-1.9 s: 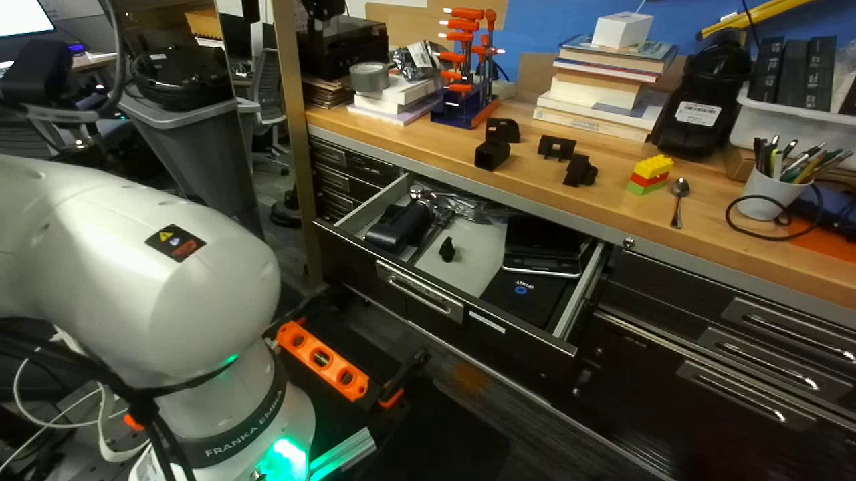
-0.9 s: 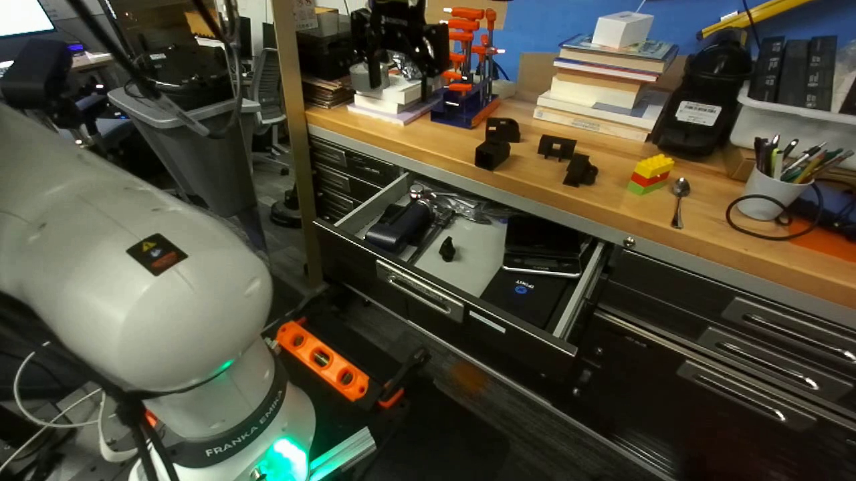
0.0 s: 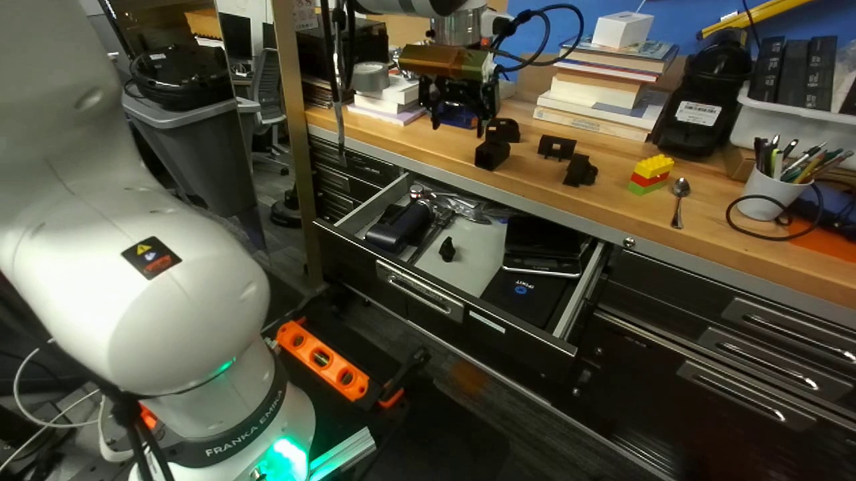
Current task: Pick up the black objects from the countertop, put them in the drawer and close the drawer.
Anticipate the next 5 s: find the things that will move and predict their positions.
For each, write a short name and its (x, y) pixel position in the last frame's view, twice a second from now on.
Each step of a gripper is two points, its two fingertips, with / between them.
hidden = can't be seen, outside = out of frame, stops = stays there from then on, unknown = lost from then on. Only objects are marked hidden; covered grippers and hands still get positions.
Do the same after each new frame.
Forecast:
black blocky plastic part: (492, 155) (492, 155) (493, 155) (496, 156) (493, 156) (457, 170) (414, 223) (421, 249) (445, 258) (456, 261) (458, 271)
gripper: (480, 135)/(439, 128) (494, 148)/(455, 141) (509, 155)/(470, 148) (514, 171)/(486, 165) (507, 168)/(487, 163) (467, 180)/(448, 173) (414, 229)/(396, 218) (424, 267)/(408, 252) (448, 272)/(433, 257) (458, 275)/(444, 261) (460, 287)/(439, 265)

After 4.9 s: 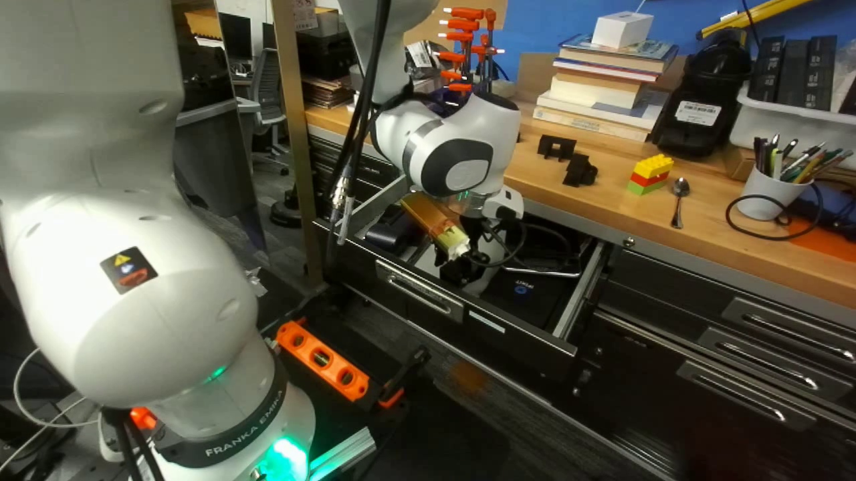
black angular plastic bracket: (579, 170) (579, 170) (579, 170) (579, 170) (579, 170) (580, 169) (581, 165) (578, 162) (574, 162) (570, 163) (556, 154)
gripper: (459, 286)/(439, 266) (479, 274)/(449, 249) (523, 196)/(482, 178) (562, 151)/(513, 142) (589, 167)/(541, 161) (612, 179)/(566, 172) (609, 167)/(565, 160) (596, 170)/(555, 161) (592, 174)/(552, 163) (585, 174)/(557, 167) (574, 174)/(558, 169)

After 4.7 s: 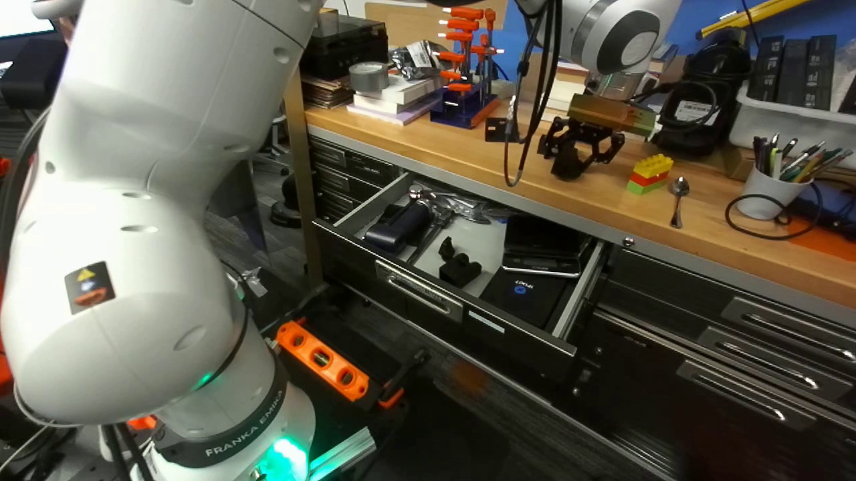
black angular plastic bracket: (568, 163) (549, 149) (530, 135) (477, 142) (421, 192) (394, 230) (405, 247) (408, 249) stops
gripper: (581, 174)/(560, 168) (568, 173)/(552, 169) (545, 152)/(528, 147) (496, 153)/(479, 146) (443, 205)/(429, 196) (417, 238)/(405, 228) (416, 258)/(406, 248) (421, 264)/(411, 255) (433, 265)/(413, 248) (453, 240)/(423, 221) (484, 174)/(446, 161)

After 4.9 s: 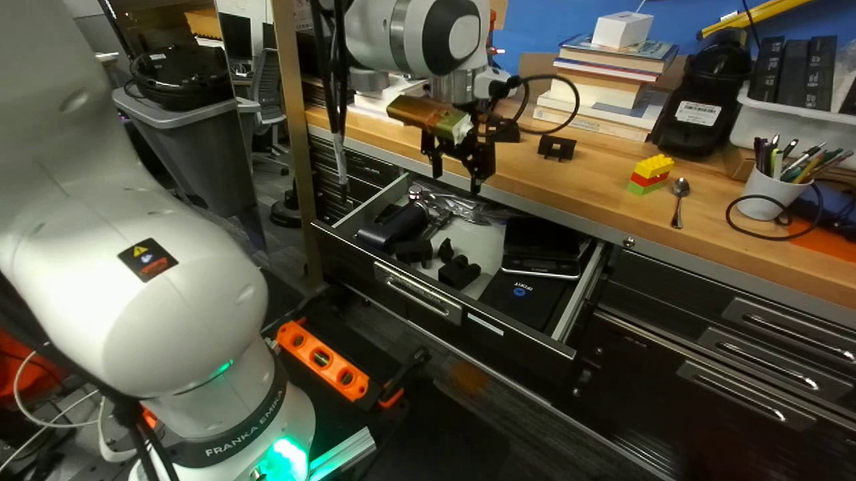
gripper: (474, 193)/(439, 179) (510, 142)/(468, 134) (543, 153)/(498, 148) (576, 146)/(532, 142) (566, 136)/(526, 132) (566, 139)/(527, 135) (575, 135)/(535, 133) (579, 141)/(540, 140) (579, 151)/(539, 150) (576, 152)/(542, 151) (570, 157)/(536, 154)

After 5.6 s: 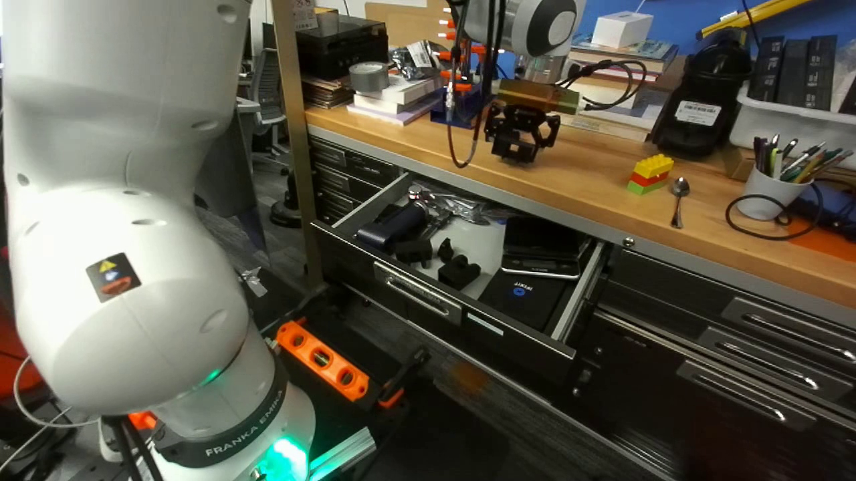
black flat rectangular bracket: (515, 151) (465, 173) (449, 212) (443, 222) (439, 227) stops
gripper: (531, 161)/(496, 154) (482, 182)/(448, 172) (463, 224)/(433, 210) (463, 234)/(435, 219) (454, 233)/(427, 219) (455, 233)/(425, 217) (461, 215)/(429, 202) (480, 163)/(446, 150) (501, 131)/(474, 113) (498, 129)/(481, 110) (501, 133)/(489, 113)

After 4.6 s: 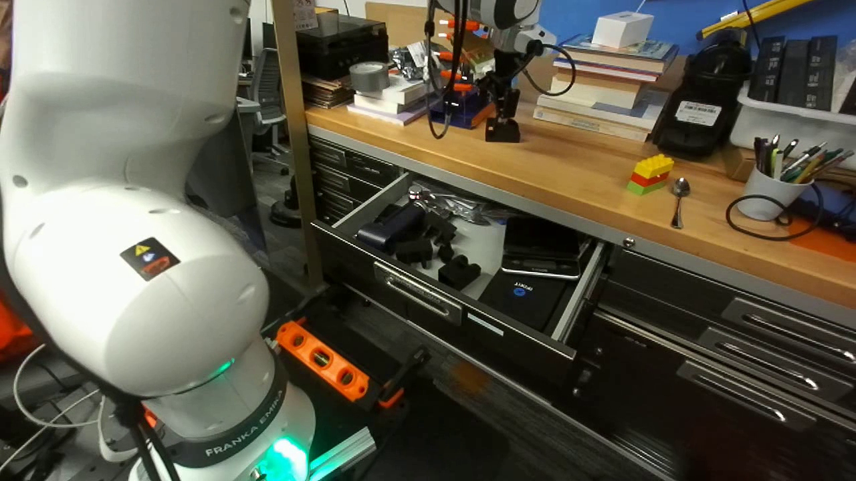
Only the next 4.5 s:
black wedge-shaped plastic part: (503, 130) (503, 130) (501, 131) (493, 135) (480, 141) (463, 162) (449, 207) (460, 218) (471, 228) (476, 243)
gripper: (498, 129)/(482, 109) (502, 135)/(491, 115) (501, 145)/(494, 130) (492, 146)/(484, 136) (482, 154)/(471, 145) (467, 173)/(455, 163) (459, 225)/(440, 213) (469, 235)/(448, 227) (479, 237)/(458, 233) (489, 246)/(467, 243)

